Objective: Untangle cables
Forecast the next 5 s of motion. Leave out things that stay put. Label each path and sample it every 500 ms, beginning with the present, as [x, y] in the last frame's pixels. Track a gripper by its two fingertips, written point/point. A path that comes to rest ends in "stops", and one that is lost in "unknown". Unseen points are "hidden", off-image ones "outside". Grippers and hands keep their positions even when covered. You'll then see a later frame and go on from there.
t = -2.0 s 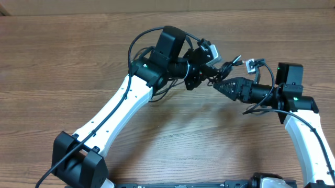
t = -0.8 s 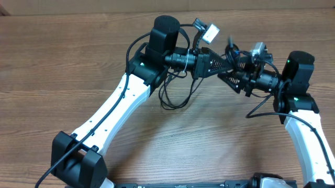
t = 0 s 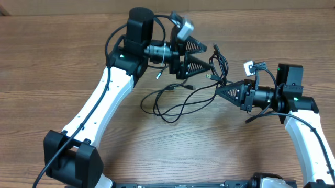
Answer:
black cable with silver plugs: [191, 92] [189, 93] [194, 92] [179, 92] [179, 98] [181, 102] [179, 102] [181, 103] [183, 102] [188, 96] [189, 91]
thick black USB cable: [198, 88] [197, 90] [200, 91] [186, 91] [185, 99] [189, 102] [187, 102] [189, 103] [192, 102] [198, 95] [200, 89]
thin black cable: [181, 95] [180, 96] [181, 94] [170, 97] [167, 102] [172, 107] [170, 107] [171, 107] [174, 106] [177, 100] [178, 95]
robot's left gripper: [206, 50]/[210, 67] [206, 56]/[211, 82] [219, 69]/[219, 70] [195, 64]/[195, 64] [198, 77]/[198, 77] [209, 81]/[209, 81] [204, 79]/[204, 79] [204, 78]/[204, 78] [203, 71]/[212, 84] [205, 67]/[213, 70] [211, 72]/[219, 75]
robot's right gripper: [217, 91]/[217, 91] [216, 94]/[216, 94] [217, 94]/[217, 94] [214, 94]/[221, 92] [215, 90]/[222, 80] [210, 93]/[212, 88] [211, 91]/[217, 86] [209, 92]/[213, 85] [209, 90]/[209, 90] [217, 79]/[217, 79] [220, 67]/[220, 67]

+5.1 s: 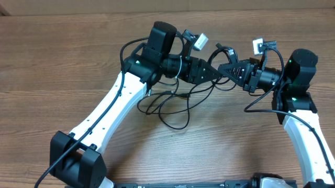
black cable with silver plugs: [189, 90] [189, 91] [188, 93] [190, 96] [192, 100] [191, 100] [188, 96] [186, 94] [191, 101] [189, 107] [181, 104]
thick black USB cable: [200, 88] [201, 88] [200, 89] [201, 93] [202, 97] [201, 97] [197, 93] [195, 91] [200, 98] [198, 104] [188, 100]
thin black cable: [178, 94] [179, 95] [178, 97] [179, 100] [181, 102] [181, 103] [179, 100] [178, 98] [181, 103] [179, 109] [171, 108]
robot's left gripper: [213, 73]/[219, 75] [211, 64]/[214, 64] [209, 66]/[209, 66] [178, 64]/[178, 64] [206, 74]/[206, 74] [209, 73]/[209, 73] [192, 59]/[192, 59] [200, 63]/[200, 63] [208, 76]/[208, 76] [213, 80]/[213, 80] [196, 63]/[196, 63]
robot's right gripper: [220, 67]/[220, 67] [219, 70]/[219, 70] [219, 77]/[220, 65] [216, 79]/[232, 83] [223, 88]/[240, 89] [225, 91]/[225, 91] [218, 96]/[232, 94] [215, 89]/[225, 87] [224, 79]/[242, 78] [232, 88]/[233, 88] [220, 103]/[220, 102]

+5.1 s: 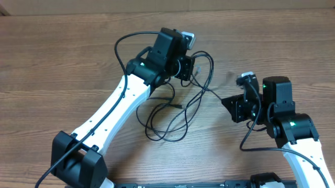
black cable with silver plugs: [179, 103] [189, 106] [197, 107] [199, 107] [199, 107] [199, 107] [199, 107] [202, 102] [220, 92] [247, 90] [261, 100]
thick black USB cable: [185, 99] [198, 104] [207, 108] [207, 107] [207, 107] [207, 107] [207, 107] [207, 109] [210, 112] [216, 116] [222, 119]
thin black cable: [170, 108] [184, 110] [195, 113] [195, 115] [195, 115] [195, 115] [195, 115] [196, 114] [199, 114] [203, 115] [205, 116]
robot's left gripper: [191, 64]/[191, 64] [211, 76]/[211, 76] [206, 65]/[206, 66] [159, 53]/[180, 66] [141, 54]/[166, 57] stops
robot's right gripper: [224, 101]/[228, 100] [217, 93]/[240, 95] [234, 105]/[257, 119] [225, 106]/[247, 118] [217, 98]/[238, 109] [213, 101]/[223, 107] [213, 108]/[213, 108] [213, 92]/[213, 92] [248, 61]/[248, 61] [280, 40]/[281, 40] [294, 39]/[294, 39]

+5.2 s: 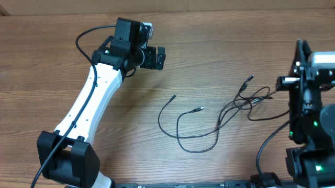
black cable with silver plugs: [267, 104] [268, 113] [276, 125] [282, 136] [275, 138] [270, 139] [284, 138] [299, 136] [303, 135] stops
robot's right gripper: [304, 44]/[304, 44] outside outside outside outside outside outside outside outside outside [302, 96]/[306, 121]

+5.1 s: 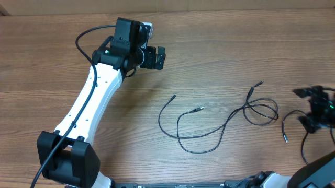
thick black USB cable: [229, 122] [229, 122] [229, 122] [229, 122] [226, 92] [222, 62] [229, 27] [264, 30] [306, 65] [321, 89] [318, 102]
thin black cable: [208, 117] [208, 117] [208, 117] [208, 117] [214, 103] [220, 90] [221, 78] stops
robot's right gripper: [291, 91]/[297, 115] [233, 94]/[249, 111] [210, 110]/[229, 124] [213, 115]/[223, 123] [214, 114]/[214, 114] [217, 36]/[217, 36] outside outside outside outside outside

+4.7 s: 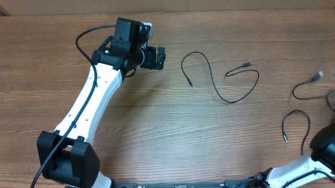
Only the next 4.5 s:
thick black USB cable: [320, 95] [317, 107] stops
robot's right gripper: outside [328, 76]/outside [277, 67]/[294, 85] [226, 69]/[245, 84] [207, 89]/[222, 107] [198, 85]/[211, 102] [195, 83]/[208, 99] [202, 80]/[213, 97] [211, 80]/[218, 98] [213, 82]/[220, 99]

